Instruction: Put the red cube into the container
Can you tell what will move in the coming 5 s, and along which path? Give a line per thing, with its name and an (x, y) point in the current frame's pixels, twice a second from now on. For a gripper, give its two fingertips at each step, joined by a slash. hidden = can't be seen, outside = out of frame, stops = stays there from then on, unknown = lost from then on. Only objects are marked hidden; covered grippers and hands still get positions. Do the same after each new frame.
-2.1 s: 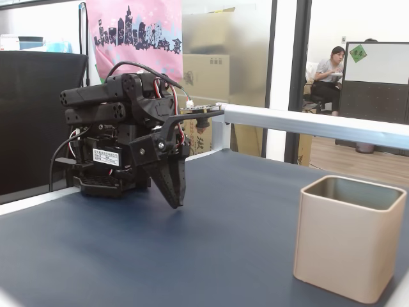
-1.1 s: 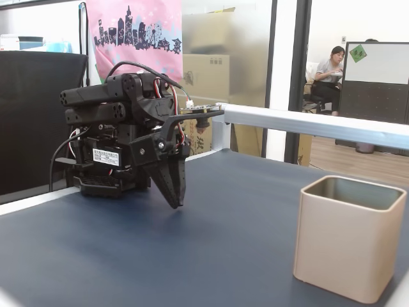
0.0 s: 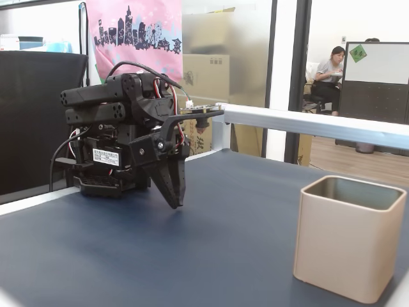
black robot gripper: (174, 208)/(181, 205) (187, 204)/(194, 201) (201, 186)/(208, 184) (150, 170)/(158, 169) (29, 178)/(38, 182) outside outside outside outside outside outside

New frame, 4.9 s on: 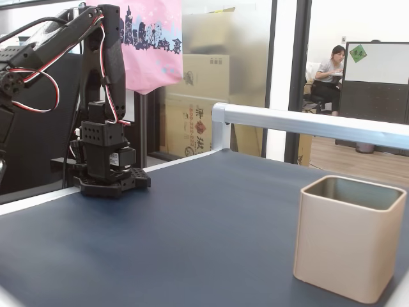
red cube: hidden hidden hidden (11, 177) (145, 148) (271, 140) (329, 148) (345, 155) (345, 165) hidden hidden
black robot gripper: outside outside outside (0, 183)/(19, 186) (126, 155)/(165, 144) (260, 147)/(289, 131) (326, 155)/(344, 139) (343, 162)/(359, 146) (343, 172)/(359, 156) (344, 174)/(367, 161) (341, 171)/(363, 163)

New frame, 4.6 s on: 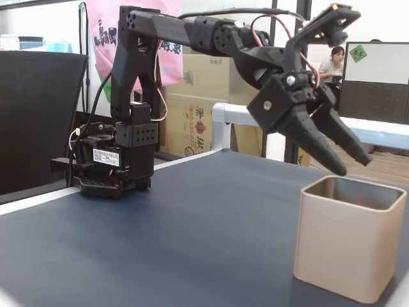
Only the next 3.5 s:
black robot gripper: (344, 173)/(369, 162) (340, 171)/(361, 163) (336, 168)/(354, 164) (270, 141)/(277, 138) (217, 187)/(224, 184) (200, 196)/(208, 193) (184, 204)/(192, 201) (174, 209)/(182, 207)

